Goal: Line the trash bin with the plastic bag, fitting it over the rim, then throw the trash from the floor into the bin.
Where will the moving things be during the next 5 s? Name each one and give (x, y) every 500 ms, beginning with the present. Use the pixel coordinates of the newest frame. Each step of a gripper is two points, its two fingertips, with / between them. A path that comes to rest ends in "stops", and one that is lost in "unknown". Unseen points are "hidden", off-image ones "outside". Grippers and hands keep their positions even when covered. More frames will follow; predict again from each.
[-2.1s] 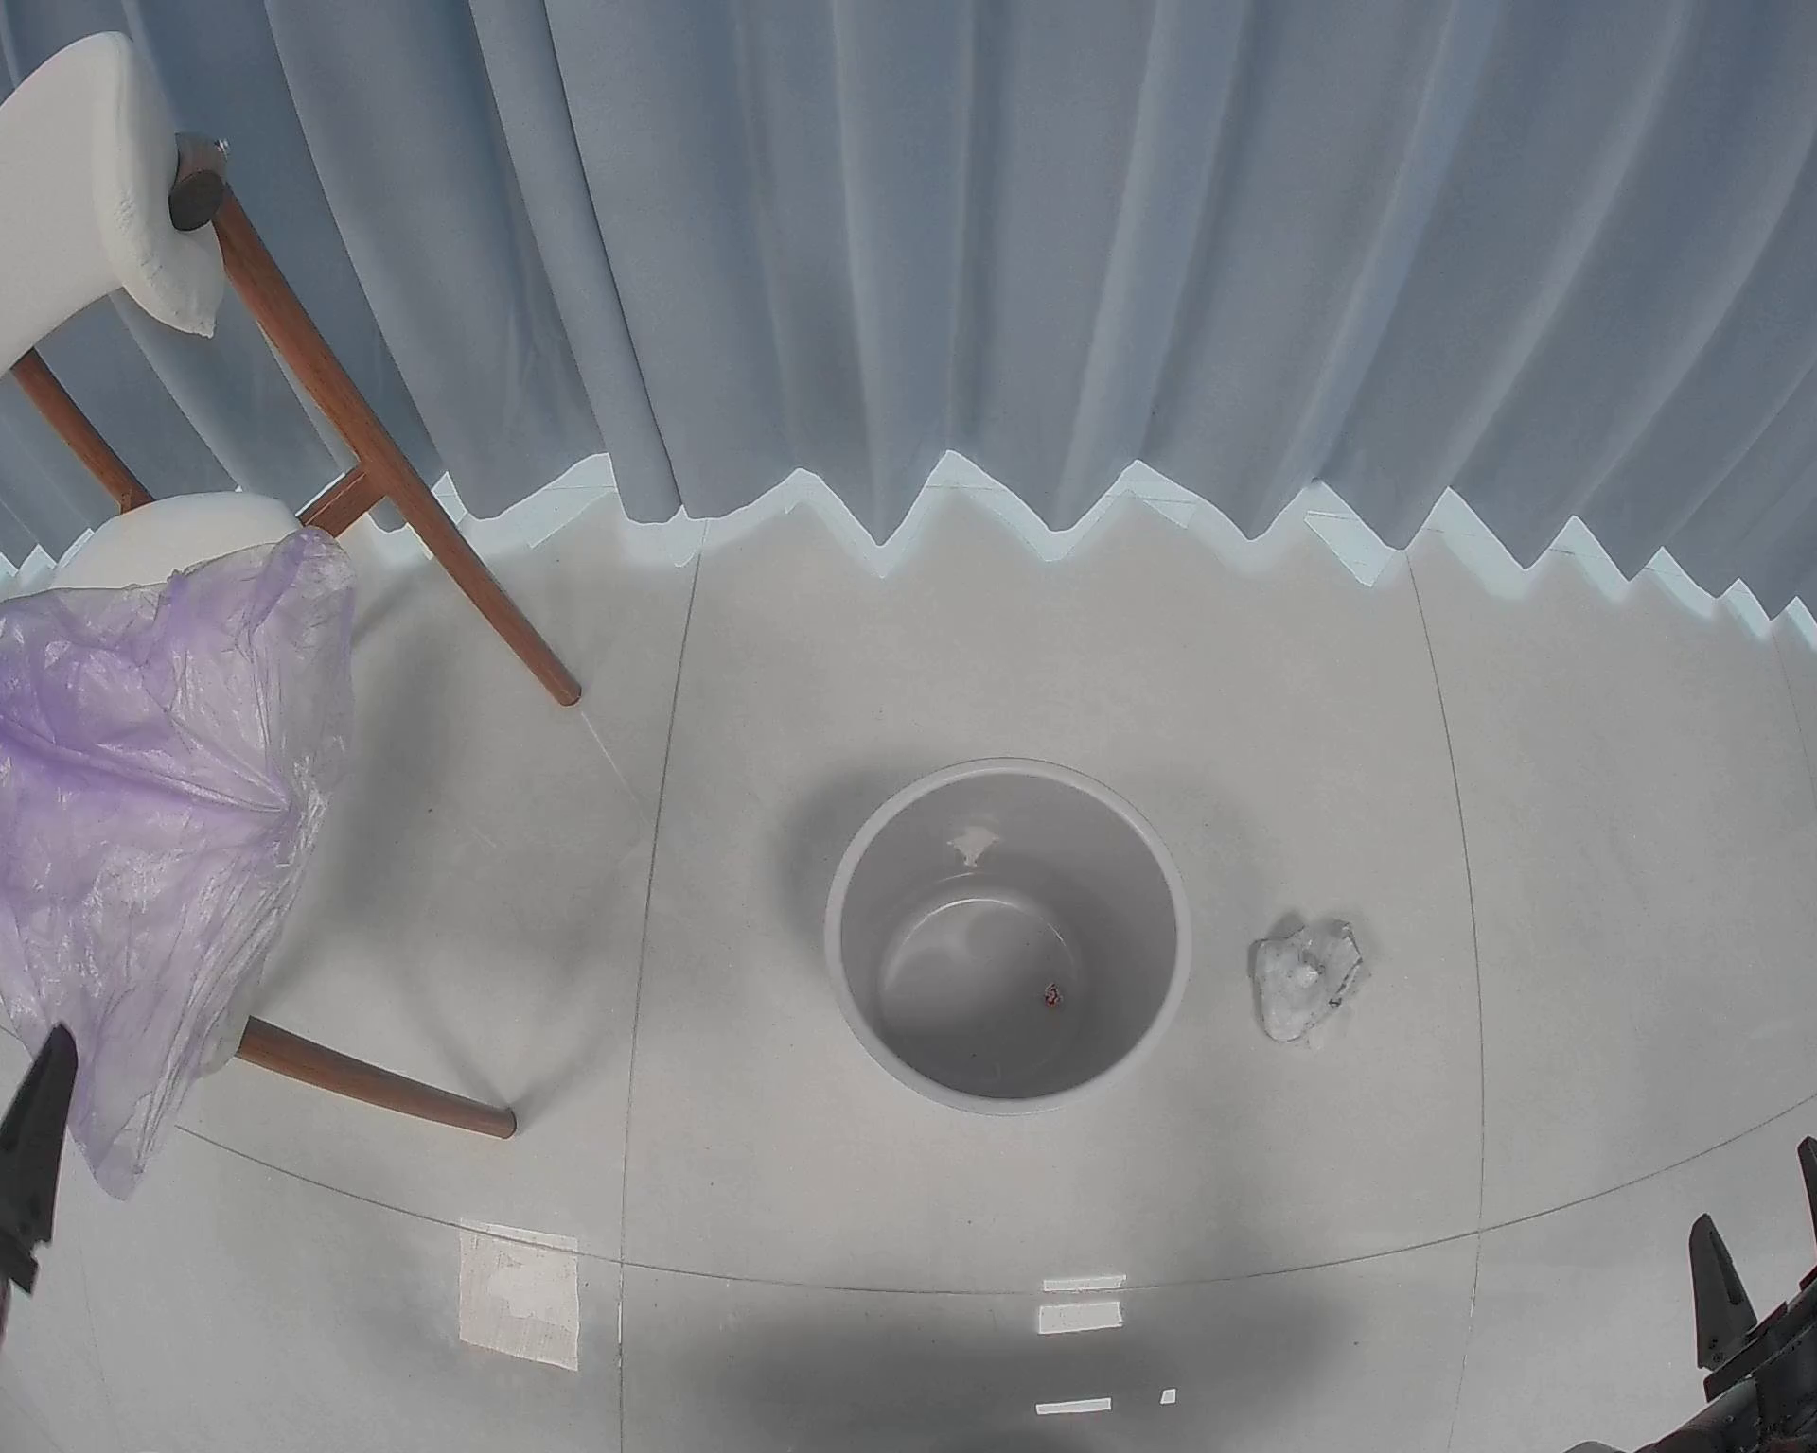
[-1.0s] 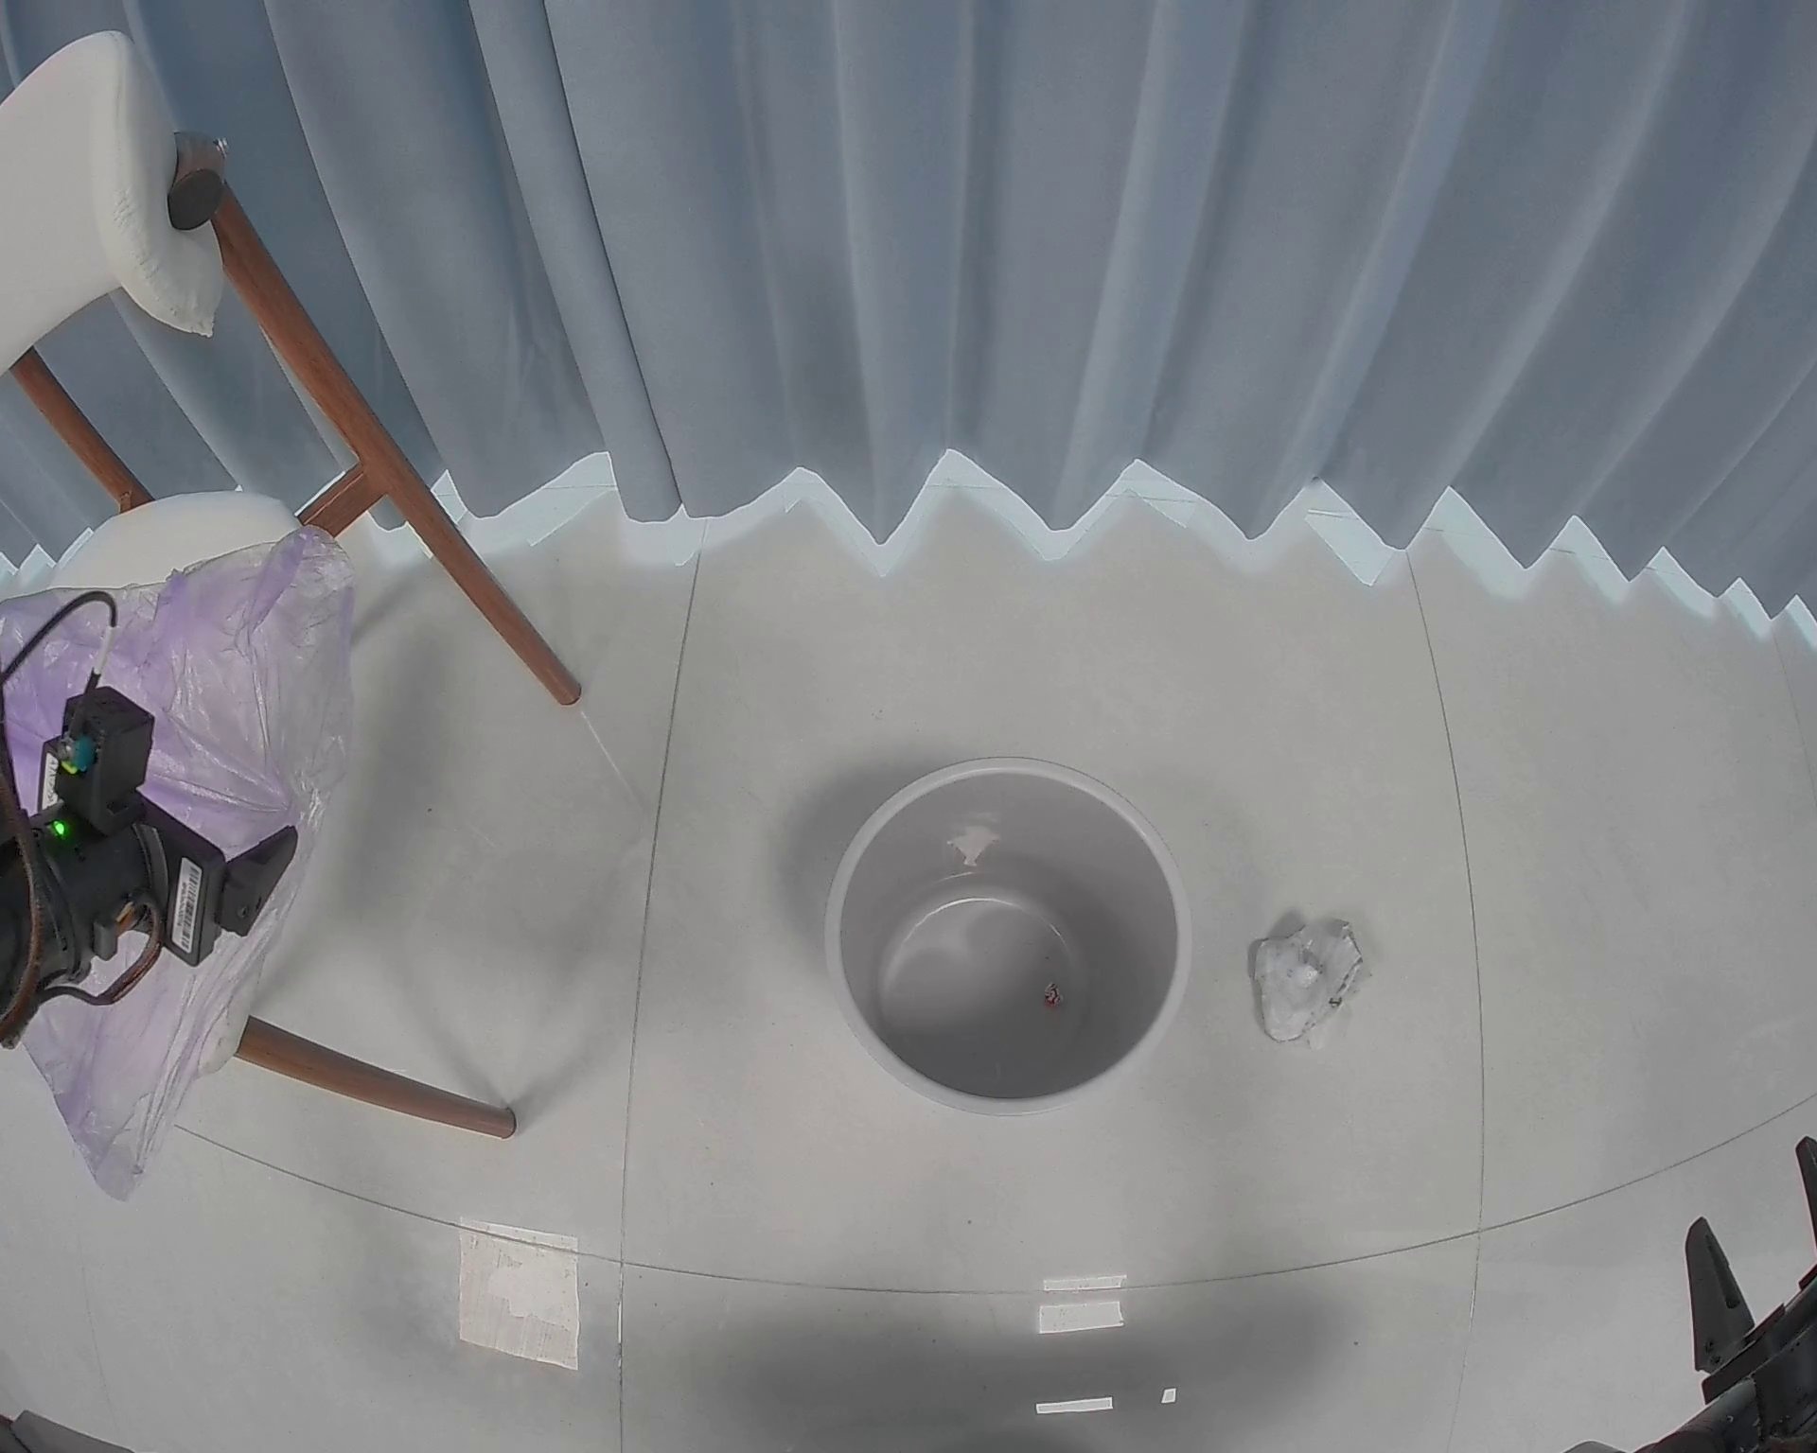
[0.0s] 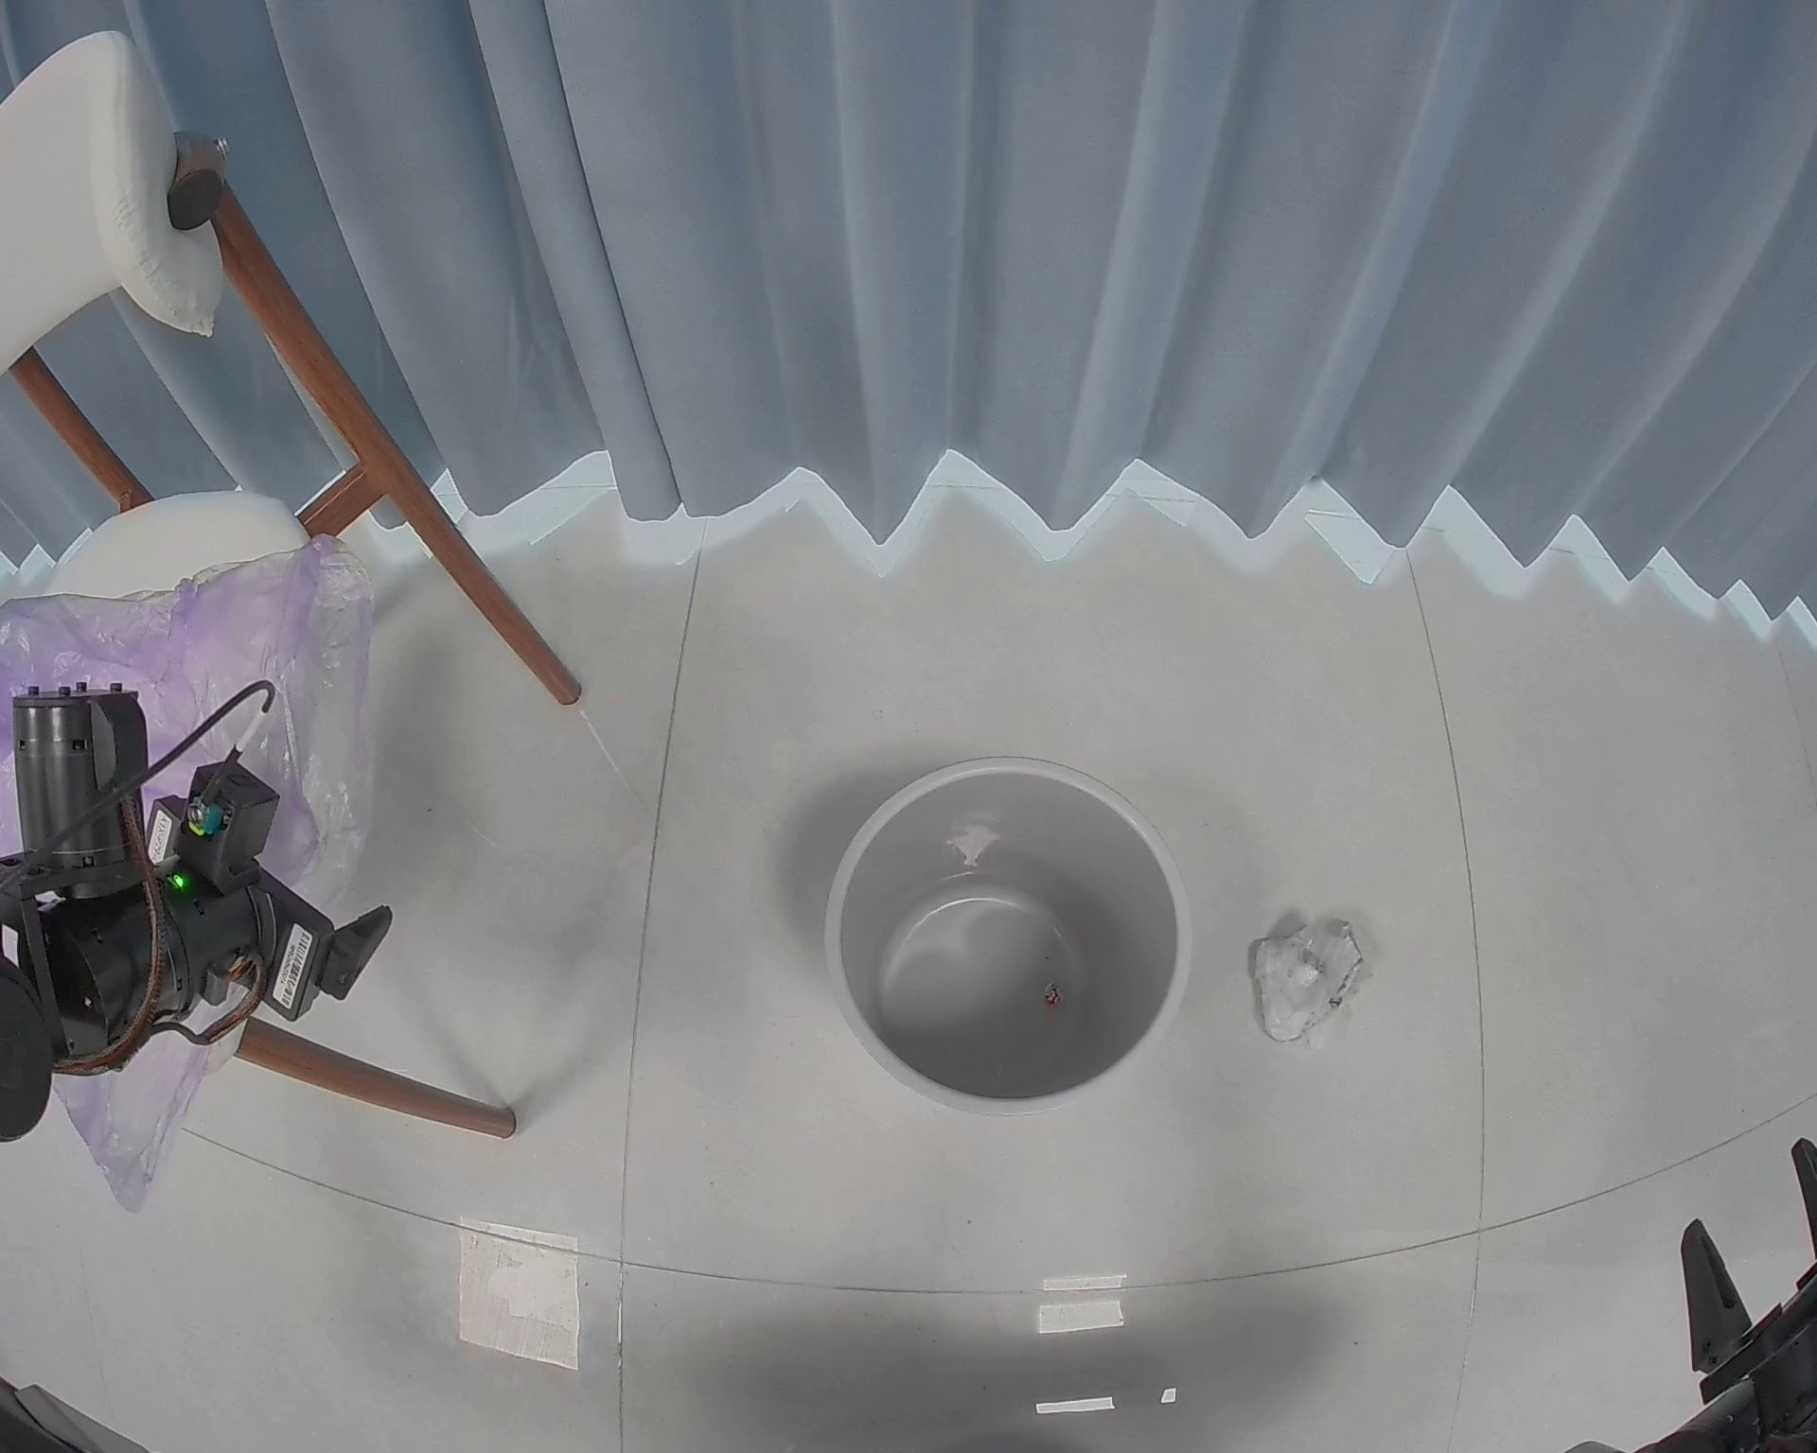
purple plastic bag: (176, 823) (153, 809) (162, 817) (195, 809) (345, 767) (636, 717) (977, 734) (1031, 770) (960, 891) (956, 906) (971, 908)
robot's left gripper: (250, 819)/(380, 916) (202, 783)/(329, 872) (263, 815)/(278, 825) (294, 763)/(301, 767) (383, 444)/(390, 444) (962, 215)/(974, 214) (1119, 371)/(1132, 371) (931, 569)/(941, 571) (938, 731)/(950, 736) (963, 743)/(974, 748) (1029, 651)/(1040, 654)

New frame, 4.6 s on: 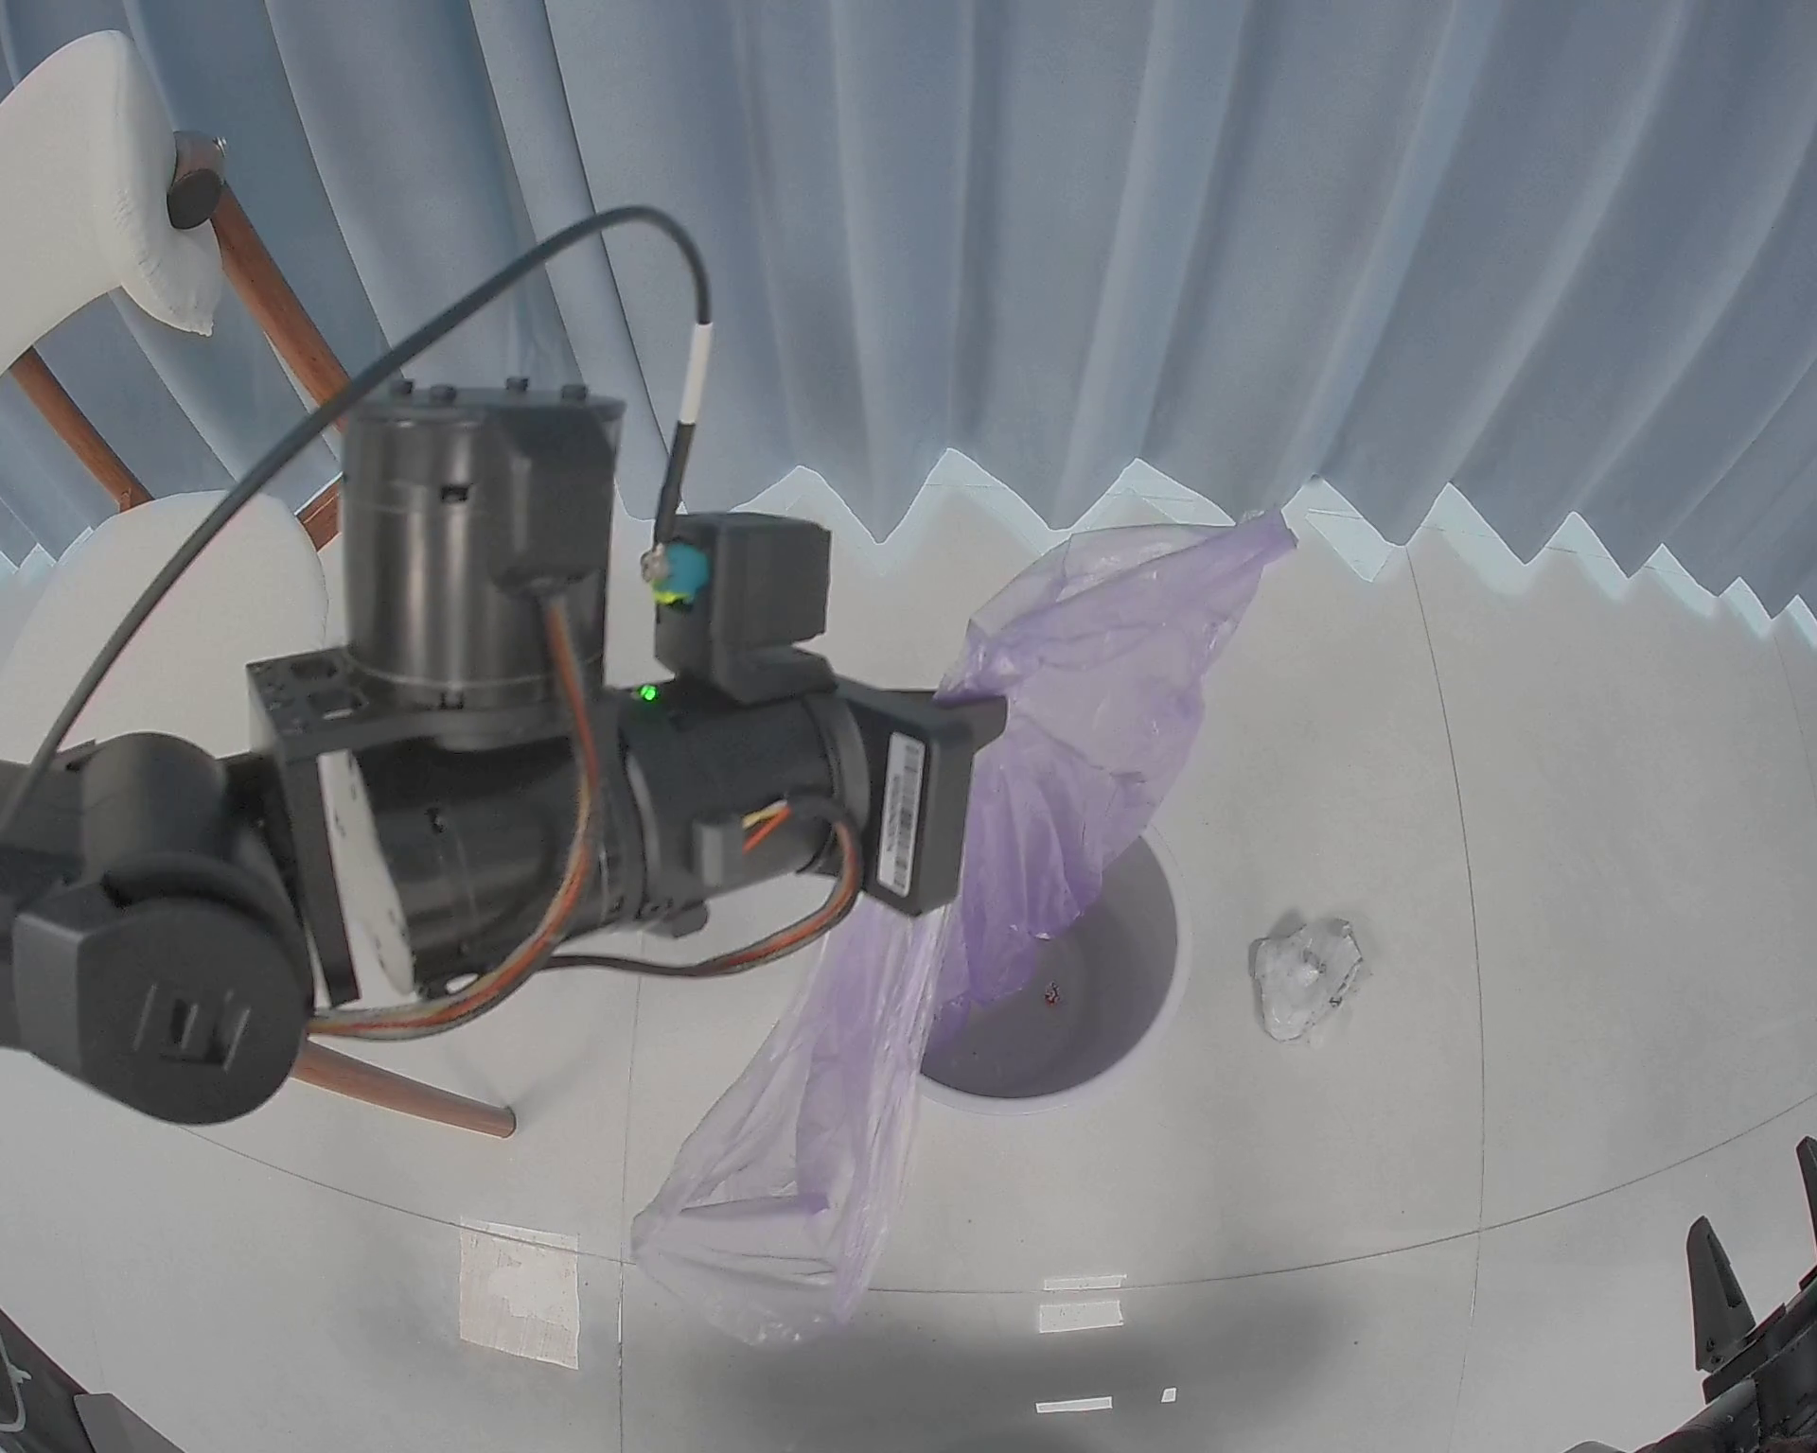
purple plastic bag: (960, 902) (974, 910) (981, 933) (983, 978) (999, 1016) (1006, 1008) (1011, 1002) (1015, 968) (1015, 958) stops
robot's left gripper: (986, 705)/(997, 709) (1024, 693)/(1034, 696) (1024, 770)/(1033, 776) (1071, 853)/(1079, 861) (1079, 908)/(1086, 915) (1071, 912)/(1078, 919) (1058, 911)/(1065, 918) (952, 828)/(1094, 965) (800, 839)/(951, 974) (743, 867)/(891, 1000) (839, 929)/(874, 960)
robot's right gripper: (1702, 1225)/(1801, 1153) (1710, 1217)/(1806, 1145) (1736, 1053)/(1769, 1020) (1415, 853)/(1489, 919) (1165, 788)/(1279, 874) (1168, 806)/(1281, 887) (1186, 884)/(1194, 887) (1182, 842)/(1189, 843) stops

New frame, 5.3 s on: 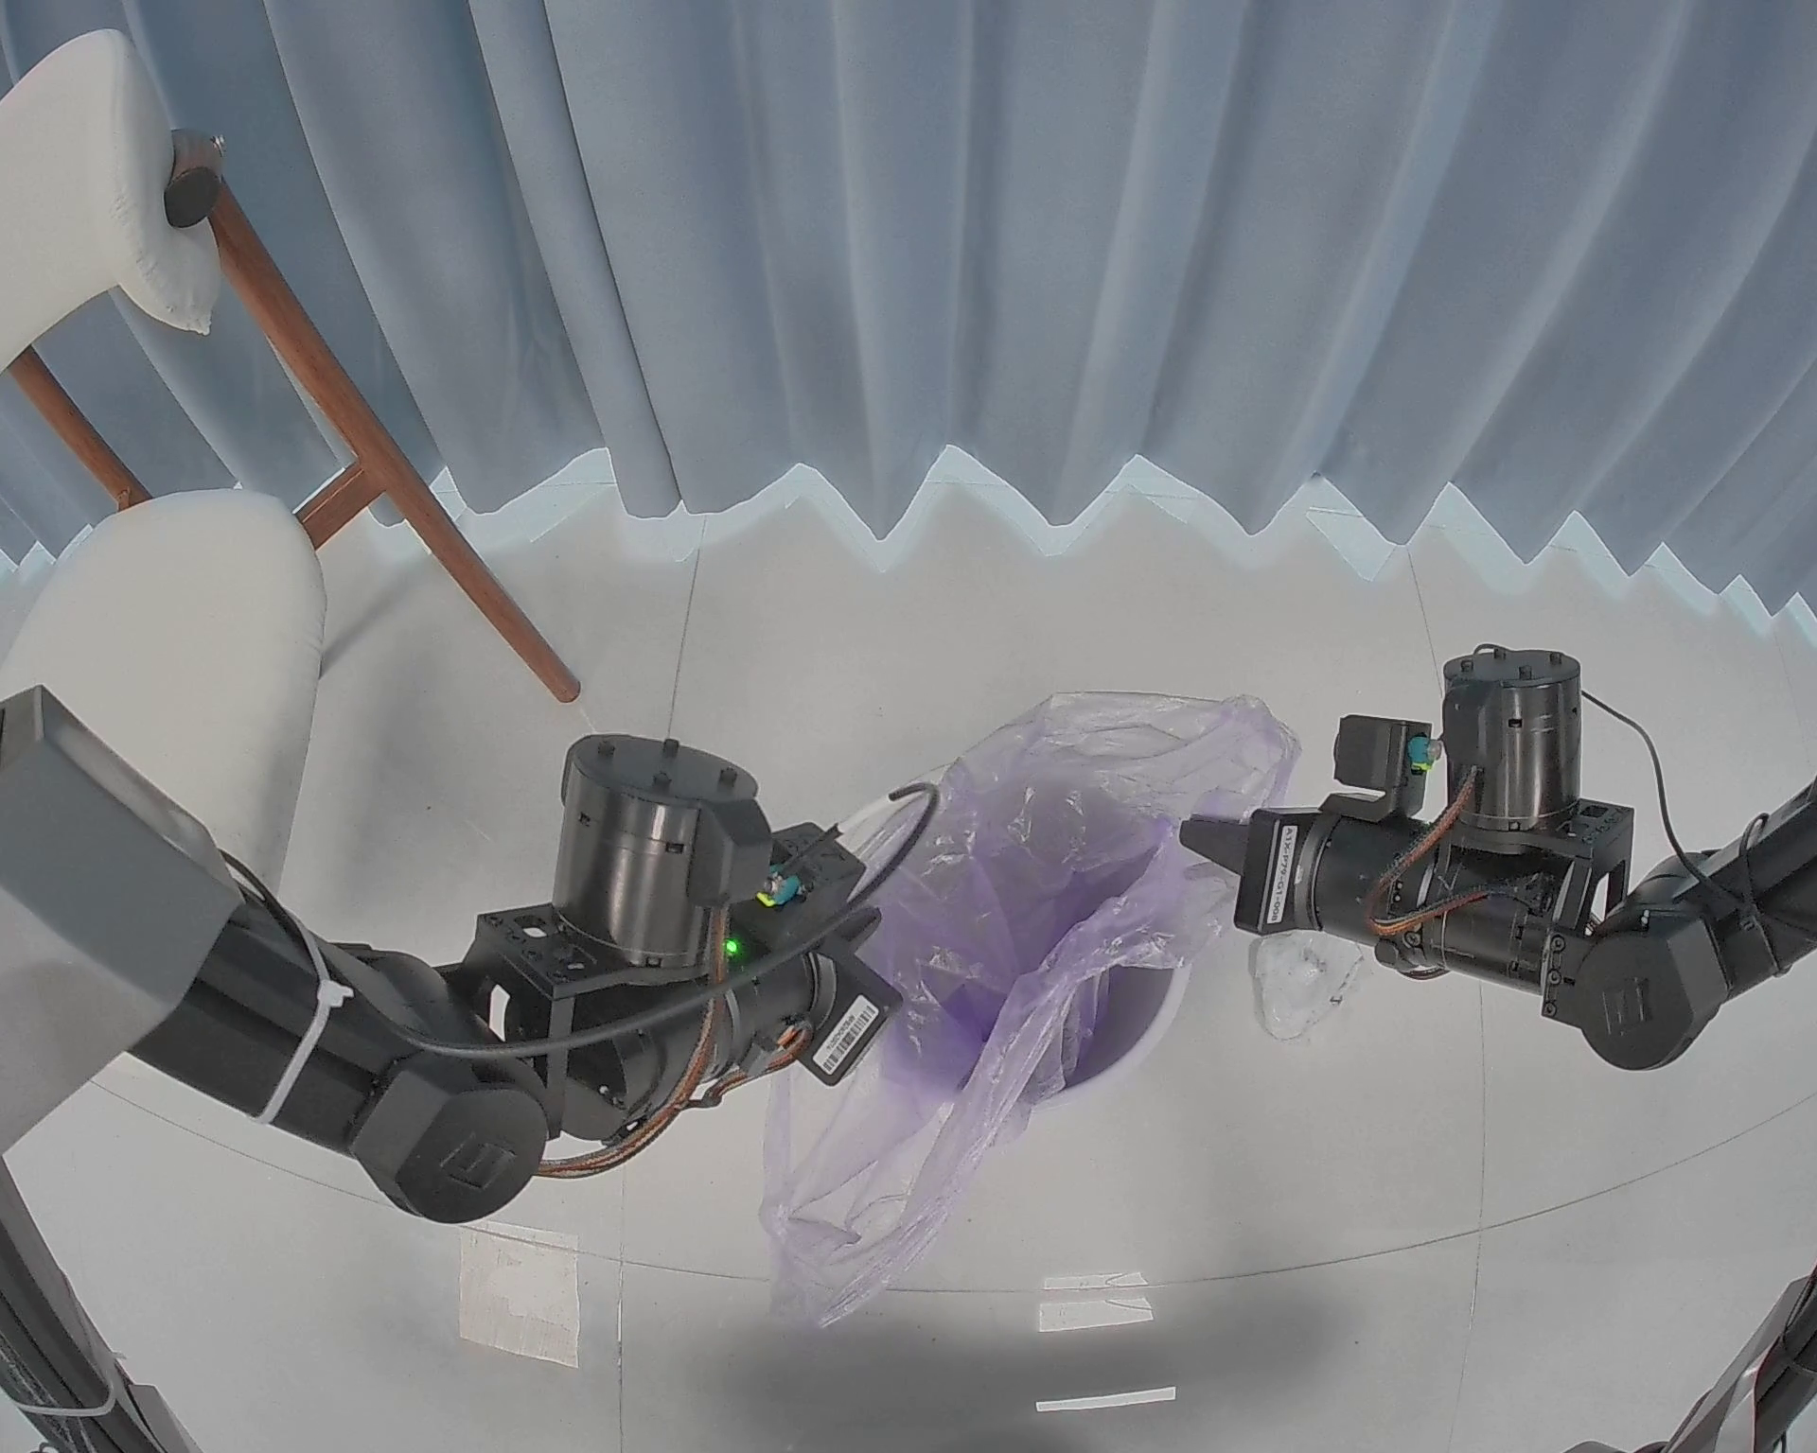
purple plastic bag: (999, 956) (1002, 973) (1002, 968) (1005, 941) (1021, 921) (1047, 935) (1047, 946) (1039, 893) (1033, 892) (1030, 913) (1028, 926)
gray round trash bin: (1008, 934) (1011, 982) (1014, 1025) stops
robot's left gripper: (860, 912)/(867, 918) (878, 883)/(885, 889) (890, 874)/(899, 875) (881, 684)/(888, 679) (899, 742)/(906, 736) (921, 755)/(927, 750) (938, 802)/(944, 797) (901, 771)/(907, 767) (844, 842)/(849, 838) (783, 893)/(789, 890) (776, 936)/(782, 933)
robot's right gripper: (1191, 839)/(1199, 838) (1193, 844)/(1200, 844) (1220, 832)/(1226, 831) (1233, 843)/(1239, 843) (1241, 844)/(1247, 844) (1268, 869)/(1273, 870) (1279, 856)/(1284, 857) (1254, 811)/(1258, 812) (1246, 855)/(1251, 856) (1244, 910)/(1249, 911) (1243, 938)/(1247, 940)

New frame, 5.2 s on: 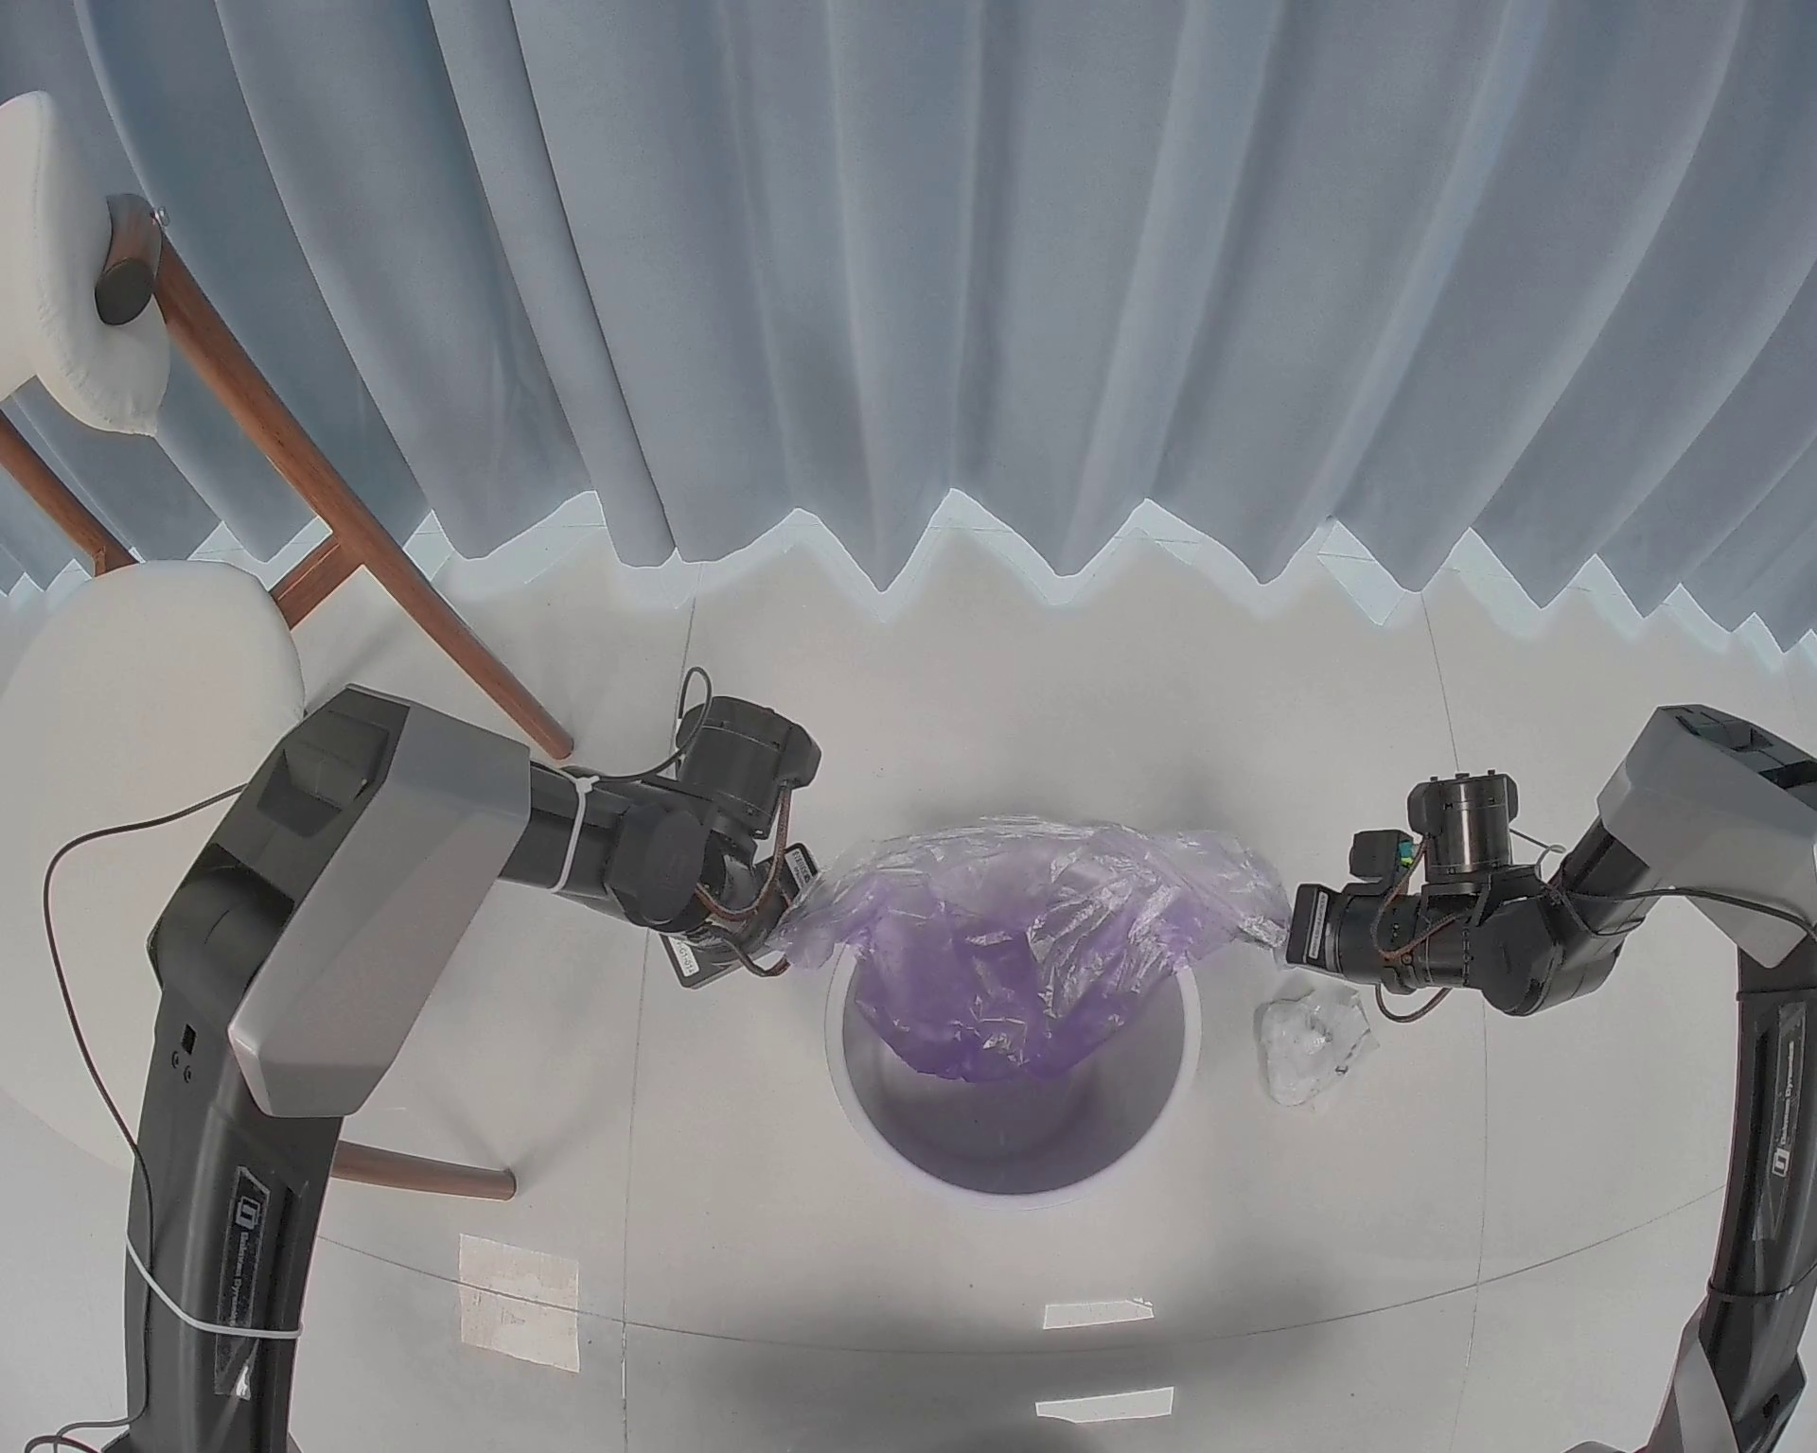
purple plastic bag: (1028, 931) (1031, 919) (1023, 921) (1018, 924) (1017, 919) (1024, 914) (1022, 924) (1045, 969) (1050, 1007) (1036, 1028) (1017, 1027)
robot's left gripper: (777, 936)/(783, 933) (720, 960)/(823, 905) (620, 925)/(728, 840) (662, 904)/(765, 794) (730, 941)/(843, 828) (748, 955)/(866, 843) (754, 959)/(856, 865) (781, 1027)/(788, 1023) (791, 1164)/(799, 1163) (753, 1189)/(761, 1191) (777, 1186)/(784, 1189)
robot's right gripper: (1244, 936)/(1248, 938) (1222, 925)/(1292, 967) (1294, 857)/(1345, 939) (1285, 837)/(1331, 942) (1222, 807)/(1272, 922) (1213, 760)/(1264, 877) (1209, 824)/(1218, 844) (1251, 969)/(1256, 973) (1255, 1100)/(1261, 1102) (1240, 1120)/(1245, 1121) (1232, 1121)/(1238, 1121)

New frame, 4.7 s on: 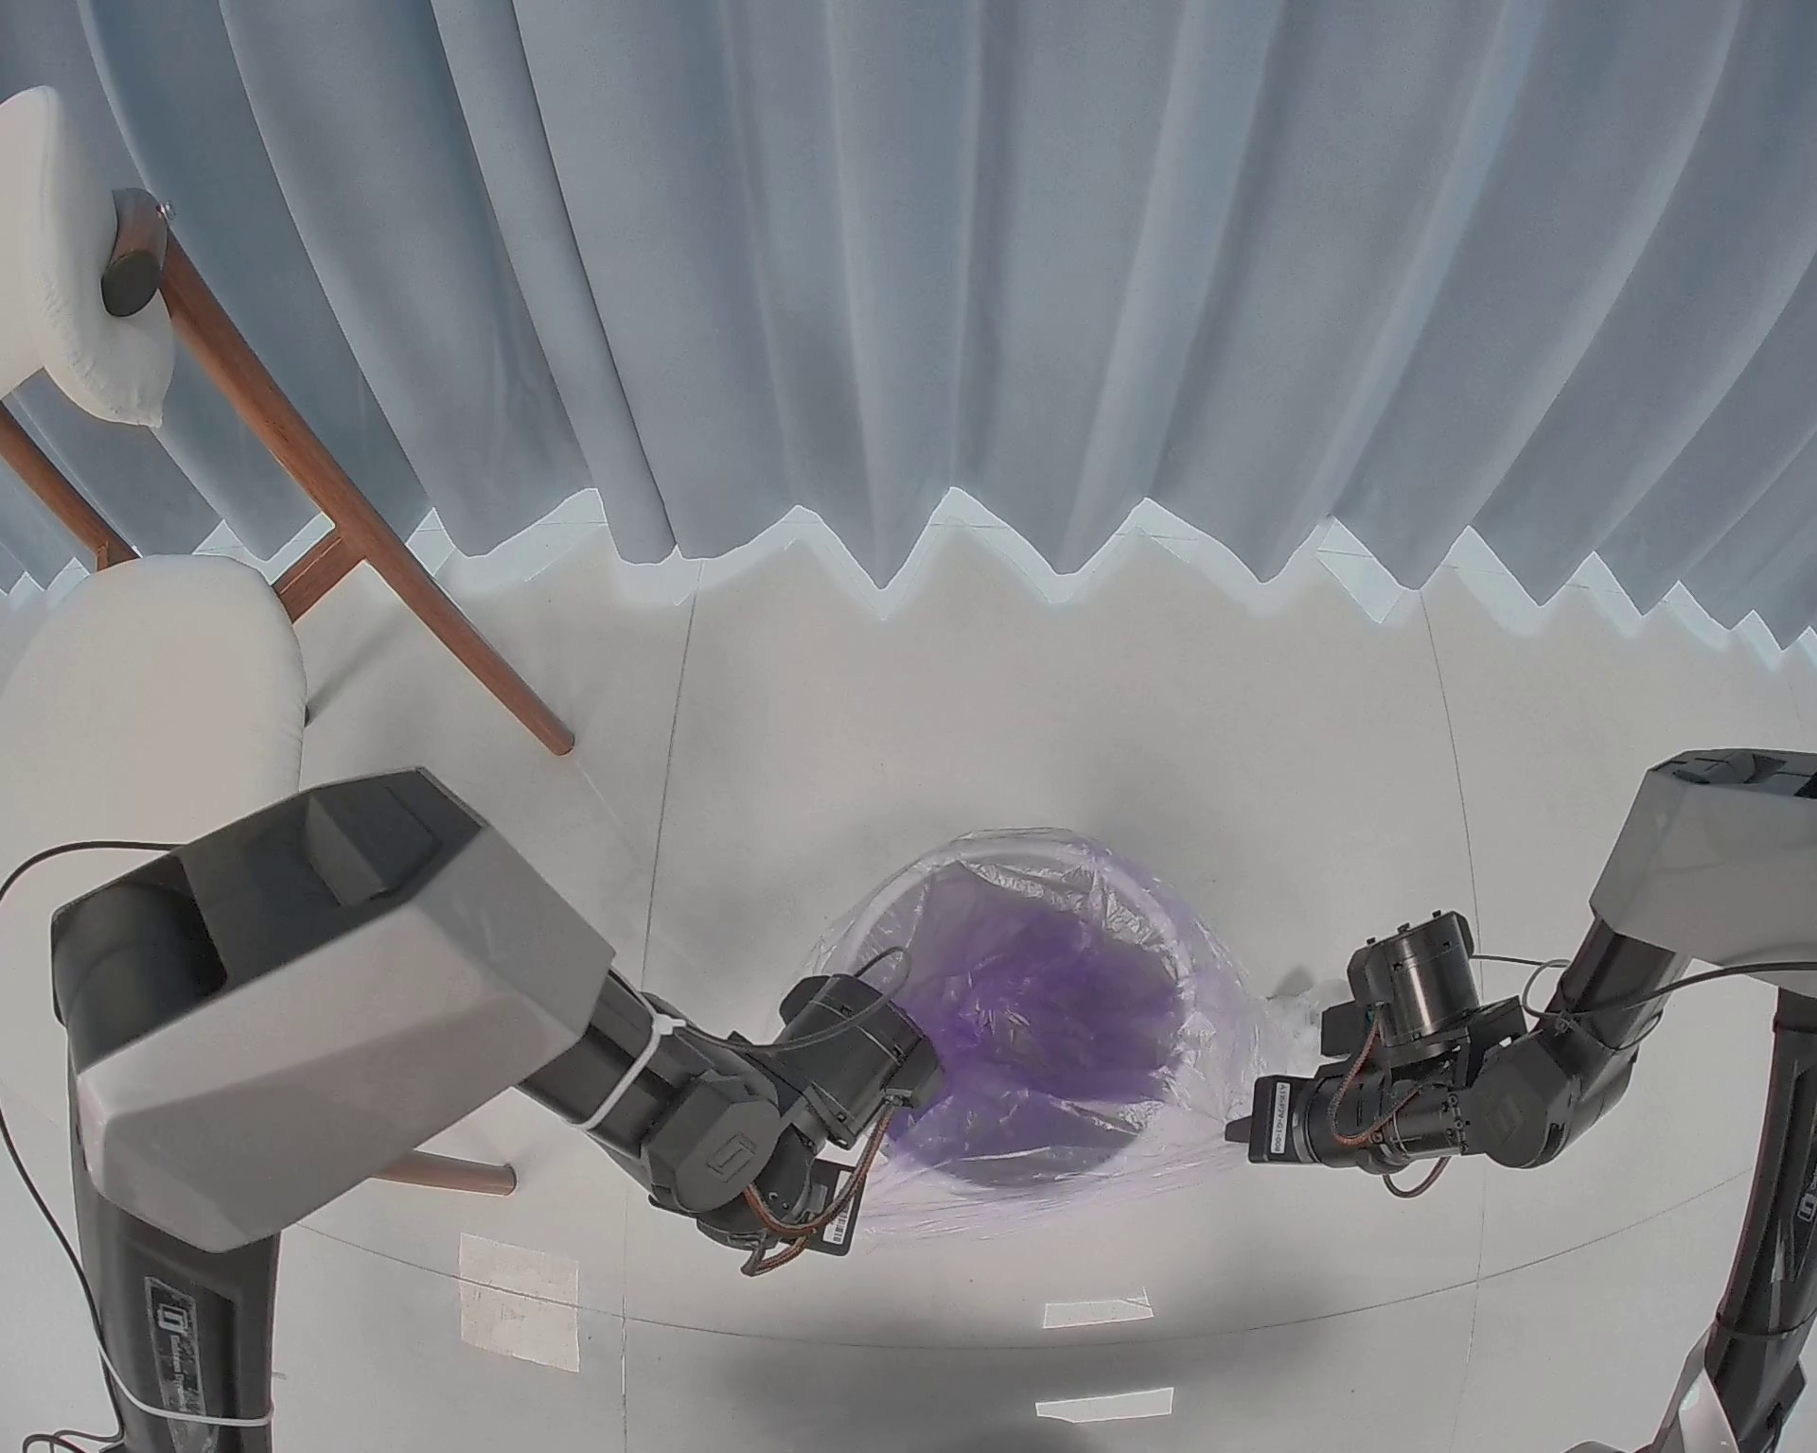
robot's left gripper: (764, 1198)/(771, 1199) (790, 1168)/(796, 1170) (799, 1151)/(813, 1155) (704, 1158)/(844, 1201) (707, 1031)/(869, 1053) (540, 860)/(711, 845) (348, 795)/(497, 755) (296, 798)/(442, 766) (266, 768)/(410, 748) (230, 738)/(372, 721) (207, 697)/(343, 677)
robot's right gripper: (1235, 1136)/(1241, 1137) (1221, 1103)/(1227, 1104) (1194, 1062)/(1272, 1072) (1223, 1078)/(1324, 1084) (1233, 953)/(1320, 947) (1195, 901)/(1279, 894) (1200, 870)/(1205, 870) (1188, 883)/(1192, 883) (1167, 871)/(1235, 877) (1325, 828)/(1409, 851) (1384, 845)/(1469, 867)

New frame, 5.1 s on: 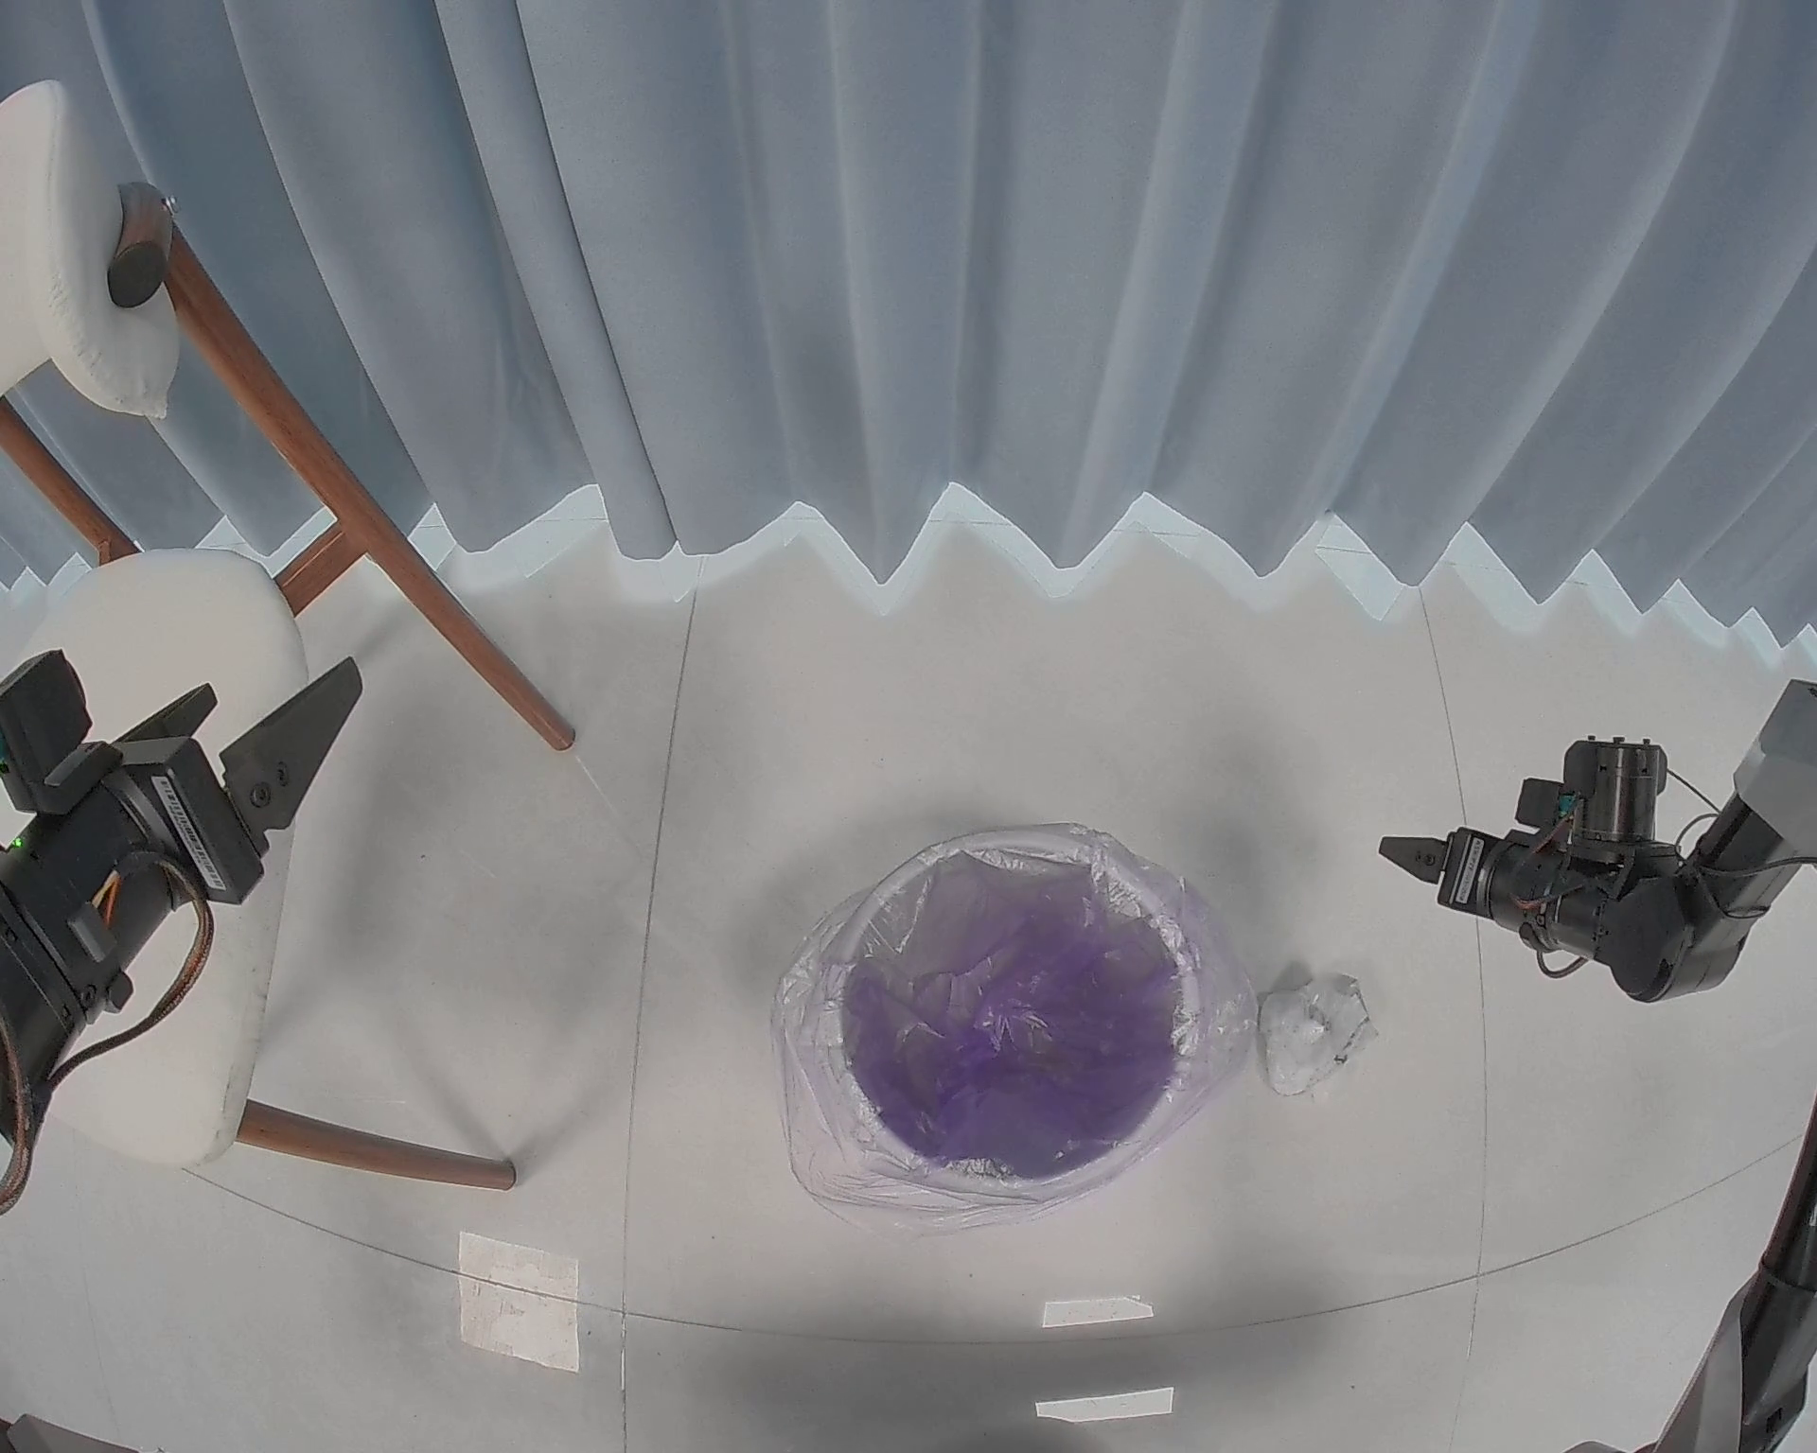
gray round trash bin: (1014, 1016) (1014, 1016) (1014, 1016) (1014, 1016) (1014, 1016) (1015, 1001) (1034, 993) stops
robot's left gripper: (213, 698)/(349, 678) (283, 762)/(429, 762) (340, 803)/(490, 811) (348, 830)/(498, 842) (349, 832)/(500, 844) (356, 832)/(506, 845) (529, 992)/(658, 997) (634, 1036)/(768, 1044) (701, 993)/(824, 998) (765, 1018)/(771, 1017) (730, 1028)/(742, 1027)
robot's right gripper: (1391, 853)/(1476, 877) (1362, 1016)/(1456, 1022) (1205, 1041)/(1311, 1069) (1117, 1079)/(1231, 1108) (1099, 1051)/(1174, 1075) (1140, 1006)/(1155, 1007) (1140, 943)/(1153, 939) (1145, 912)/(1157, 907) stops

